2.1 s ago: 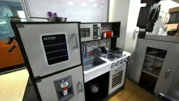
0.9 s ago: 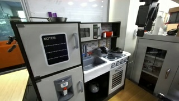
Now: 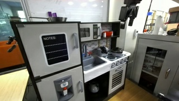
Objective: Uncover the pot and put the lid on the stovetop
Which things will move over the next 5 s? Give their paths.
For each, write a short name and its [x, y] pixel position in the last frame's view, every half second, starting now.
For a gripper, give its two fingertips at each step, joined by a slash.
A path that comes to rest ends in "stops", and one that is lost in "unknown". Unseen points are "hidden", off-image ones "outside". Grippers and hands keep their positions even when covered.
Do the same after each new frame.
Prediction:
gripper: [130, 26]/[122, 29] [127, 27]/[119, 29] [126, 28]/[119, 30] [126, 28]/[119, 30] [126, 27]/[119, 29] [124, 28]/[118, 30] [122, 31]/[116, 32] [122, 30]/[116, 32] [122, 31]/[117, 32] [126, 34]/[121, 35] [124, 37]/[119, 38]

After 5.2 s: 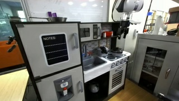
gripper: [124, 38]/[119, 39] [123, 40]/[118, 41] [123, 40]/[118, 42] [123, 41]/[118, 42] [121, 44]/[117, 46] [121, 44]/[117, 46] [120, 44]/[116, 46] [120, 45]/[116, 47] [120, 46]/[115, 47] [120, 46]/[115, 48] [119, 47]/[115, 48]

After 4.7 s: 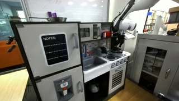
dark round pot lid: [117, 50] [117, 50] [117, 50] [116, 49] [117, 48] [121, 47] [125, 47] [128, 47] [130, 48] [129, 48] [126, 50]
gripper: [119, 47]/[115, 48] [118, 47]/[116, 48] [118, 47]/[116, 48] [117, 46]/[116, 47] [117, 45]/[116, 45] [122, 45]/[120, 46] [126, 45]/[124, 45] [129, 45]/[128, 45] [131, 46]/[129, 47] [129, 45]/[128, 46] [126, 47]/[124, 48]

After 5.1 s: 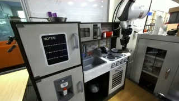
dark round pot lid: [125, 50] [123, 52] [121, 53] [118, 54] [115, 55] [112, 56] [110, 57] [110, 58] [109, 58] stops
gripper: [125, 48]/[123, 49] [123, 49]/[122, 50] [121, 50]/[120, 51] [118, 51]/[117, 52] [114, 53]/[113, 54] [112, 54]/[111, 55] [109, 55]/[109, 56] [109, 55]/[109, 56] [109, 56]/[108, 57] stops

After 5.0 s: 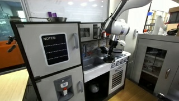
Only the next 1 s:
gripper: [109, 56]/[109, 58] [110, 54]/[109, 56] [115, 50]/[113, 53]

